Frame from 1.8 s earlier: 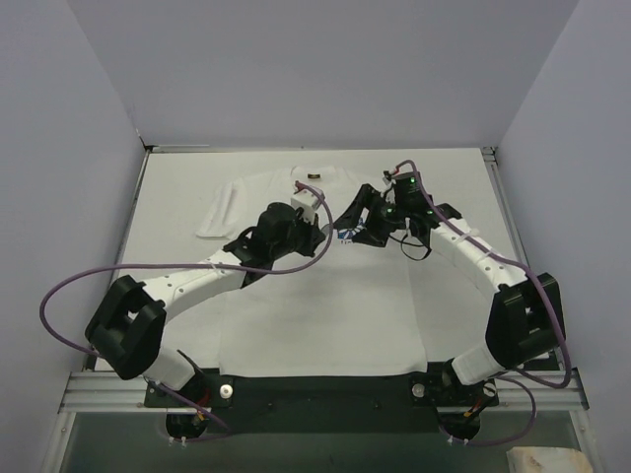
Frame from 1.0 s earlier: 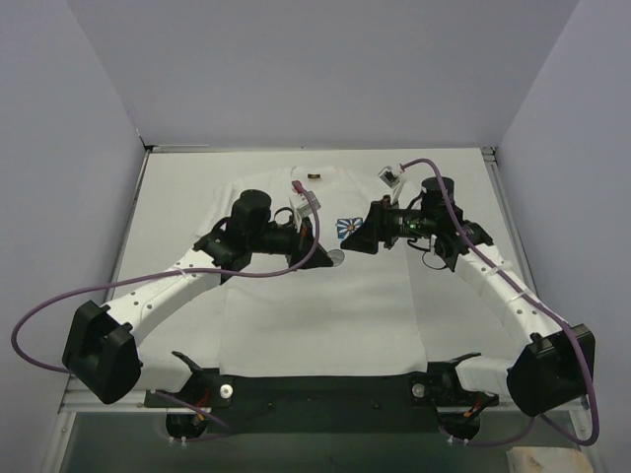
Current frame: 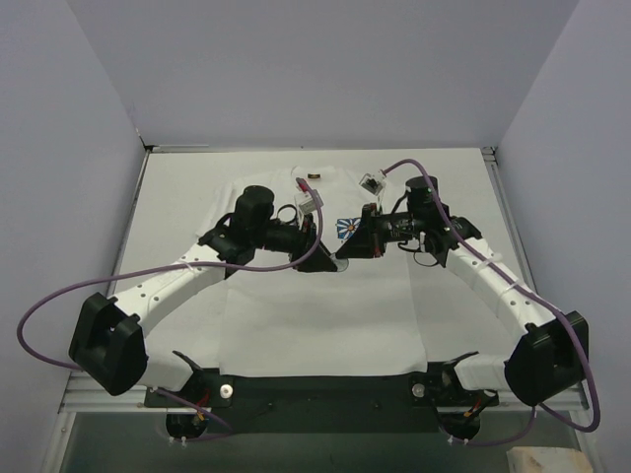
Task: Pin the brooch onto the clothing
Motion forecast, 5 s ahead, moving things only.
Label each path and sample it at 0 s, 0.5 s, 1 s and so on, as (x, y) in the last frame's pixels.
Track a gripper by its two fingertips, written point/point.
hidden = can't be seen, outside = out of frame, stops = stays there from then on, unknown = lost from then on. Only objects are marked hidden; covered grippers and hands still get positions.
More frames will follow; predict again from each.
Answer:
round silver brooch: (339, 262) (348, 239) (340, 219) (339, 220) (339, 220) (335, 220) (325, 226) (319, 232) stops
robot's left gripper: (335, 261)/(337, 267) (315, 231)/(319, 239) (323, 223)/(324, 228) (332, 219)/(332, 222) (334, 219)/(334, 219) (330, 220)/(330, 220) (314, 230)/(314, 230) stops
robot's right gripper: (336, 254)/(337, 253) (350, 232)/(352, 231) (345, 212)/(346, 211) (343, 213)/(344, 212) (343, 213)/(344, 213) (337, 218)/(351, 212) (333, 231)/(342, 218) (322, 235)/(325, 226) (318, 237)/(319, 232) (320, 240)/(321, 235) (324, 241)/(325, 237)

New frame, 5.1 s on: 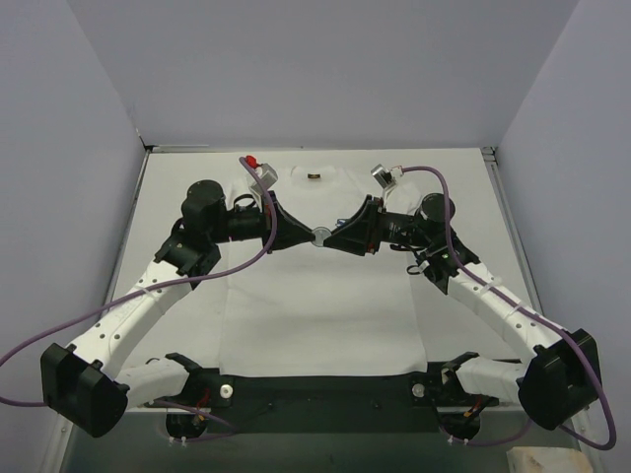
round silver brooch: (321, 236) (320, 236) (320, 237) (320, 238) (321, 239) (318, 231) (313, 227) (297, 219) (287, 216) hidden hidden
robot's left gripper: (315, 234)/(315, 234) (314, 235)/(314, 235) (314, 234)/(314, 234) (315, 235)/(315, 235) (316, 238)/(316, 238) (312, 231)/(312, 231) (308, 226)/(308, 226) (293, 221)/(293, 221) (284, 217)/(284, 217) (286, 210)/(286, 210) (279, 202)/(279, 202)
robot's right gripper: (324, 241)/(324, 237) (322, 240)/(323, 238) (321, 240)/(321, 239) (319, 239)/(320, 238) (319, 243)/(321, 241) (331, 259)/(344, 238) (336, 256)/(353, 235) (334, 255)/(353, 238) (336, 251)/(359, 241) (342, 243)/(368, 242) (347, 249)/(375, 248)

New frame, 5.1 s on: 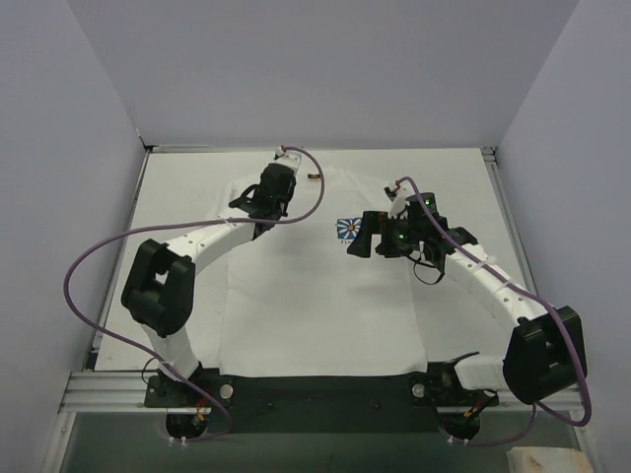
robot's left gripper: (274, 200)/(274, 200) (264, 213)/(264, 213) (267, 215)/(267, 215) (270, 215)/(270, 215) (274, 216)/(274, 216) (288, 219)/(288, 219) (290, 217)/(290, 217) (285, 215)/(285, 215) (283, 208)/(283, 208) (285, 214)/(285, 214) (283, 215)/(283, 215)
robot's right gripper: (348, 250)/(377, 249) (352, 252)/(381, 252) (354, 253)/(384, 253) (356, 254)/(386, 255) (360, 255)/(390, 256) (362, 256)/(393, 258) (363, 256)/(393, 257) (359, 255)/(388, 256) (353, 256)/(381, 258) stops

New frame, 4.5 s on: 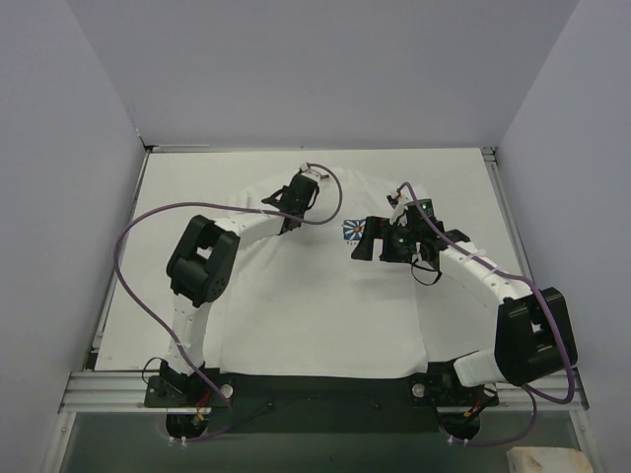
round silver brooch: hidden hidden (292, 215) hidden hidden hidden (303, 212) (315, 223) (316, 230) stops
white T-shirt with blue flower print: (325, 270) (325, 270) (325, 270) (326, 270) (327, 271) (328, 272) (329, 274) (330, 278) (331, 282) stops
robot's left gripper: (285, 214)/(285, 214) (283, 215)/(283, 215) (293, 217)/(293, 217) (301, 214)/(301, 214) (297, 209)/(297, 209) (296, 210)/(296, 210) (299, 213)/(299, 213) (310, 224)/(310, 224) (312, 229)/(312, 229) stops
robot's right gripper: (353, 255)/(380, 257) (353, 255)/(381, 257) (354, 253)/(382, 256) (356, 252)/(384, 254) (356, 251)/(383, 252) (350, 248)/(376, 251) (336, 235)/(361, 235) (330, 226)/(351, 219) (321, 222)/(337, 213) (316, 235)/(327, 227) (318, 238)/(324, 232)

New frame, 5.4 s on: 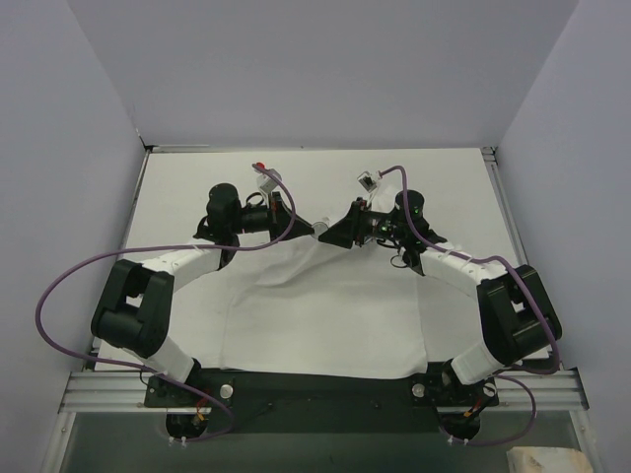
white T-shirt with blue flower print: (331, 286) (331, 286) (331, 286) (331, 286) (332, 286) (332, 288) (333, 290) (335, 293) (338, 295) stops
robot's left gripper: (314, 229)/(314, 229) (314, 229)/(314, 229) (315, 231)/(315, 231) (316, 229)/(316, 229) (320, 229)/(320, 229) (321, 230)/(321, 230) (308, 257)/(308, 257) (307, 276)/(307, 276) (312, 280)/(312, 280) (320, 282)/(320, 282) (325, 278)/(325, 278)
robot's right gripper: (319, 237)/(323, 233) (317, 237)/(321, 234) (316, 235)/(319, 234) (316, 236)/(318, 235) (318, 237)/(319, 236) (318, 239)/(323, 236) (333, 245)/(346, 237) (336, 249)/(351, 244) (337, 250)/(352, 246) stops

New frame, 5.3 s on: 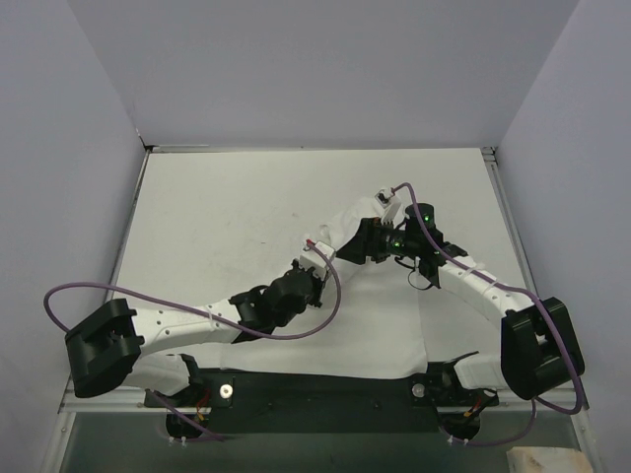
round silver brooch: hidden (327, 265) (323, 257) (321, 257) (319, 257) (317, 258) (316, 258) (315, 257) stops
robot's left gripper: (327, 275)/(327, 275) (324, 263)/(324, 263) (316, 255)/(316, 255) (317, 262)/(317, 262) (314, 258)/(314, 258) (311, 256)/(311, 256) (312, 257)/(312, 257) (311, 256)/(311, 256) (309, 252)/(309, 252) (311, 252)/(311, 252) (315, 255)/(315, 255)
robot's right gripper: (337, 253)/(352, 249) (339, 257)/(353, 252) (337, 257)/(350, 246) (325, 259)/(334, 246) (321, 260)/(326, 249) (318, 266)/(321, 259) (318, 265)/(320, 262) (316, 264)/(317, 262) (313, 260)/(315, 259) (314, 261)/(317, 259) (316, 263)/(319, 262)

